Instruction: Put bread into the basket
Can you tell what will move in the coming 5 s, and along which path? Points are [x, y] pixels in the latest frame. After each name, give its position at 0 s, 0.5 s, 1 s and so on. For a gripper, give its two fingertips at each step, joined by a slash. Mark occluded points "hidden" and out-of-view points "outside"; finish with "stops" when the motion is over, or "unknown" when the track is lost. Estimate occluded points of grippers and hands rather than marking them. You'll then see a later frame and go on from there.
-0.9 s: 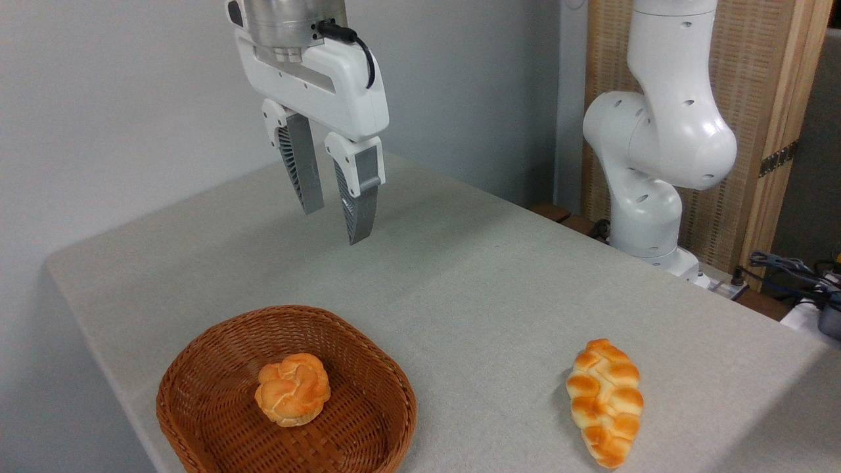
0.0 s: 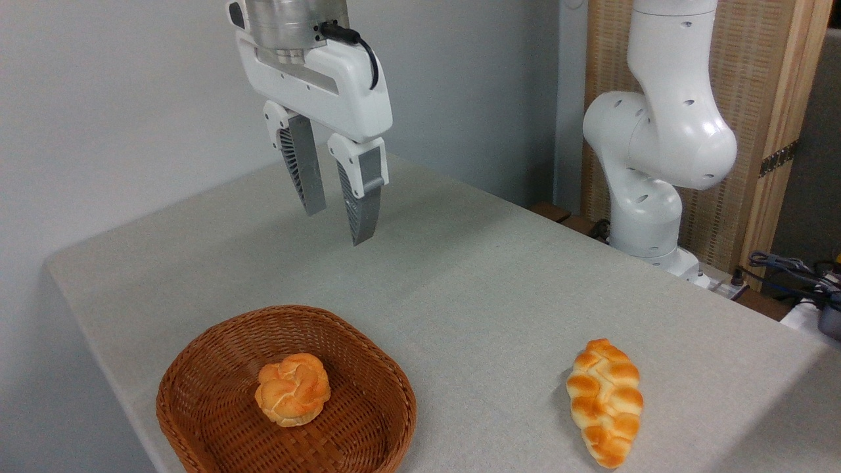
long braided bread: [605, 401] [605, 401] [605, 401] [605, 401] [605, 402] [576, 394] [478, 382] [345, 370] [239, 361] [236, 381] [243, 391]
robot gripper: [317, 213]/[363, 242] [431, 282]/[497, 302] [545, 352]/[631, 363] [556, 379]/[635, 394] [565, 393]/[631, 408] [550, 385]/[592, 397] [461, 372]/[490, 383] [333, 358]/[360, 373] [231, 348]/[255, 367] [225, 332]/[259, 369] [248, 292]/[290, 325]

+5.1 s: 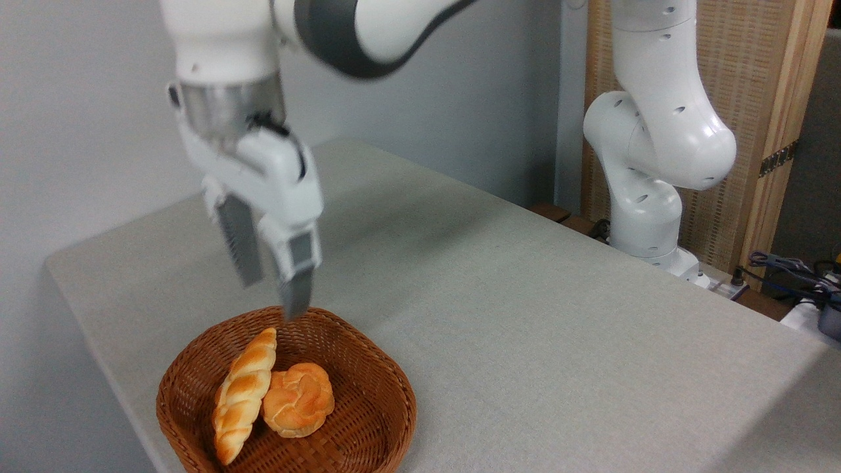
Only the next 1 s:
robot gripper: [252, 284]/[296, 317] [293, 194]/[339, 223] [304, 205]/[352, 233]

